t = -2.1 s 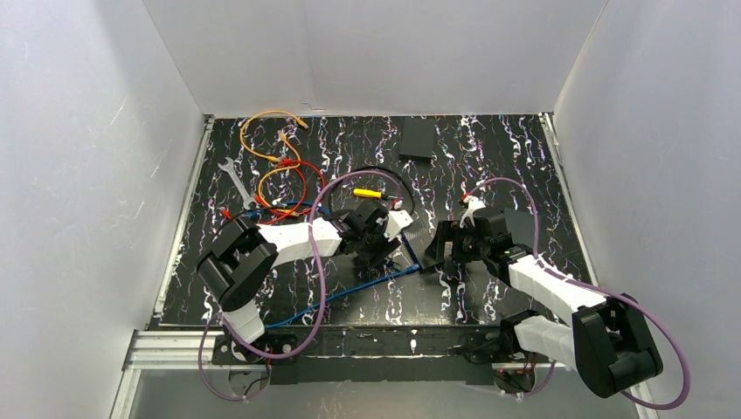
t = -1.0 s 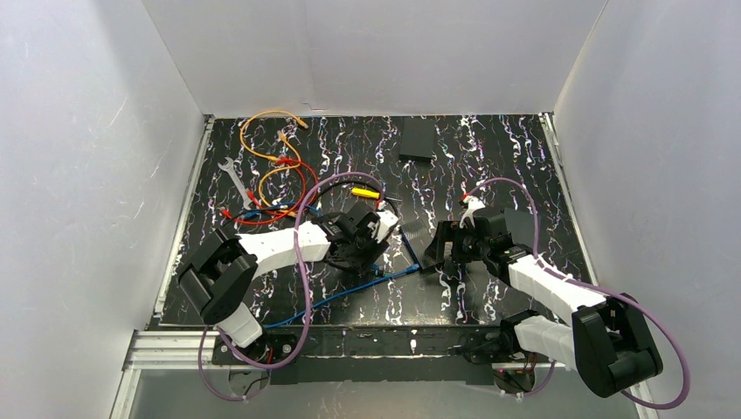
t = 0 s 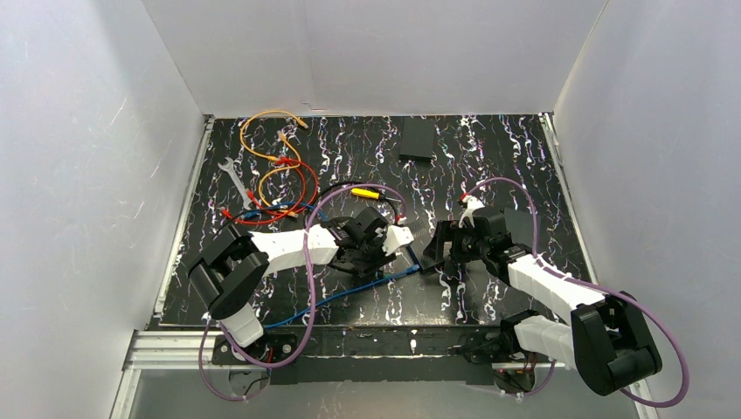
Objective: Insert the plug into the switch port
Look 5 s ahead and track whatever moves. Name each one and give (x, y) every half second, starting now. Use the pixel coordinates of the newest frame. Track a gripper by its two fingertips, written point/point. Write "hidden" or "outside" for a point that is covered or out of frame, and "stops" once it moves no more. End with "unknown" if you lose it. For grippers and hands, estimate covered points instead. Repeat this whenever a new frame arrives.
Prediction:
blue ethernet cable: (311, 223) (315, 226) (318, 228) (322, 231) (327, 232) (332, 234) stops
left gripper: (372, 277)/(381, 272) (375, 275)/(384, 271) (378, 274)/(387, 270) (382, 273)/(390, 268) (387, 272)/(395, 268) (393, 271)/(401, 267) (397, 271)/(405, 266) stops

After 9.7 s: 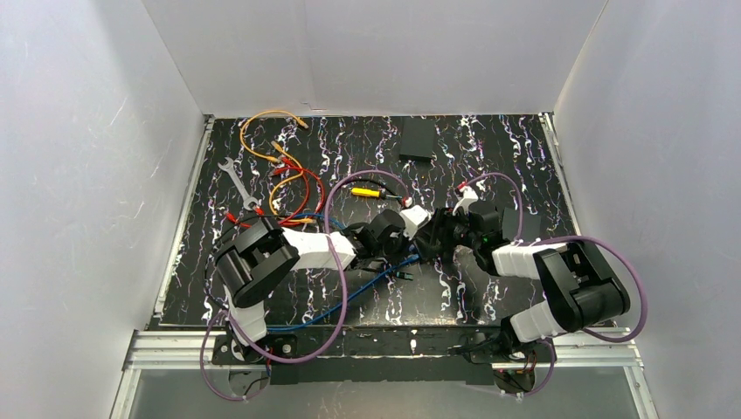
left gripper: (397, 262)/(405, 257) (390, 260)/(398, 256) (386, 257)/(394, 251) (382, 262)/(392, 256) (381, 264)/(391, 258) (382, 265)/(391, 259) (382, 264)/(391, 258) (383, 263)/(392, 257) (384, 263)/(393, 257) (387, 263)/(396, 257) (398, 261)/(406, 255)

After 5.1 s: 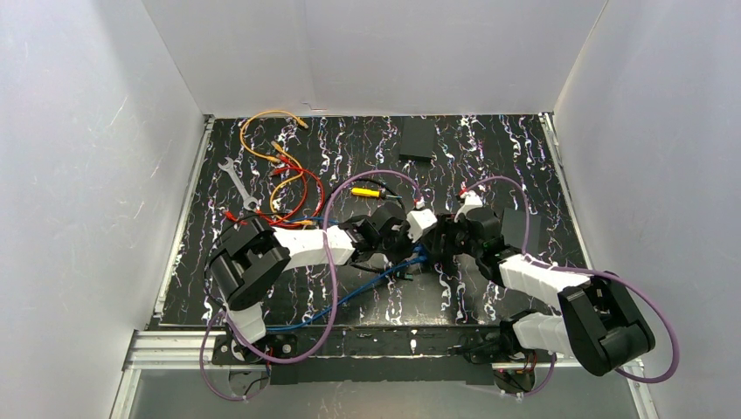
black network switch: (433, 241) (430, 243) (428, 243) (428, 243) (428, 243) (428, 243) (422, 239) stops
black cable with plugs: (365, 228) (365, 228) (365, 228) (365, 228) (364, 228) (361, 226) (343, 199) (326, 154) (324, 172) (325, 194) (330, 202)
blue ethernet cable: (345, 297) (344, 297) (343, 297) (343, 297) (343, 297) (343, 297) (340, 288) stops
yellow-handled screwdriver: (373, 194) (373, 194) (373, 194) (373, 194) hidden (368, 193) (338, 189) (329, 180) stops
left gripper: (402, 260)/(410, 255) (391, 257)/(404, 252) (350, 236)/(366, 240) (348, 241)/(364, 244) (370, 240)/(382, 240) (371, 242)/(379, 241) (366, 189)/(373, 186) (347, 168)/(354, 167) (339, 190)/(345, 187) (334, 212)/(340, 207) (336, 216)/(342, 209)
right gripper: (425, 245)/(440, 262) (424, 251)/(443, 263) (425, 248)/(443, 262) (424, 248)/(443, 262) (422, 251)/(442, 263) (422, 253)/(441, 264) (419, 254)/(439, 264) (418, 255)/(438, 264) (412, 256)/(429, 268) (400, 260)/(415, 276) (373, 273)/(395, 291)

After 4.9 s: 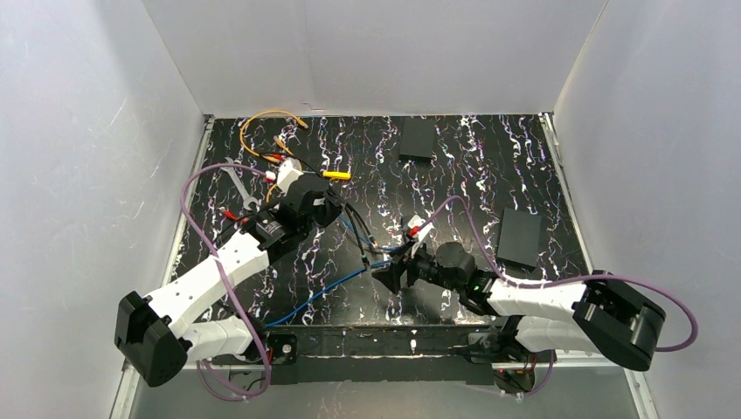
left gripper: (337, 215)/(343, 208) (332, 222)/(338, 214) (329, 224)/(335, 216) (333, 237)/(343, 226) (336, 255)/(353, 244) (334, 278)/(363, 271) (341, 292)/(368, 288) (348, 289)/(373, 286) (354, 288)/(376, 285) (353, 285)/(376, 282) (348, 283)/(375, 278)
right gripper: (373, 273)/(395, 292) (372, 270)/(393, 287) (375, 267)/(388, 277) (378, 268)/(387, 276) (379, 273)/(385, 280) (376, 280)/(380, 287) (374, 283)/(378, 290) (375, 285)/(377, 292) (376, 284)/(379, 291) stops

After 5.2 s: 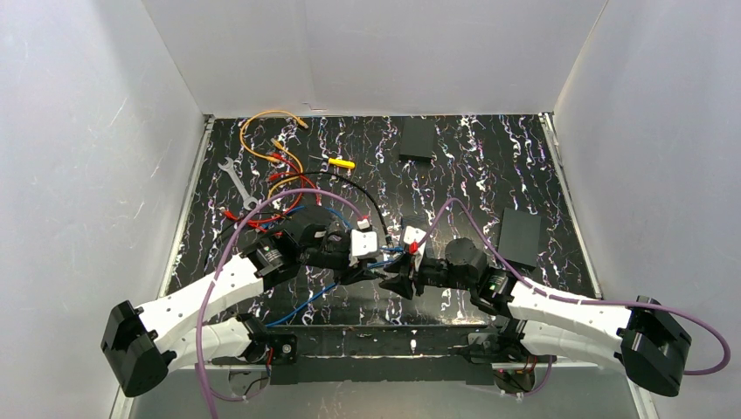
black cable with plugs: (331, 212) (331, 212) (331, 212) (331, 212) (331, 212) (331, 212) (331, 212) (325, 203) (303, 196) (309, 201) (317, 205)
left gripper: (348, 282)/(375, 277) (351, 282)/(378, 276) (348, 285)/(375, 280) (344, 288)/(371, 285) (351, 287)/(375, 284) (356, 284)/(380, 281) (362, 273)/(380, 266) (335, 219)/(343, 214) (311, 203)/(319, 199) (354, 232)/(362, 227) (370, 254)/(380, 249)
right gripper: (383, 269)/(380, 286) (381, 278)/(381, 287) (381, 281)/(381, 289) (382, 284)/(382, 290) (381, 284)/(382, 291) (381, 285)/(382, 292) (385, 271)/(387, 280) (399, 253)/(408, 276) (418, 223)/(422, 253) (419, 209)/(419, 239) (423, 205)/(417, 235)

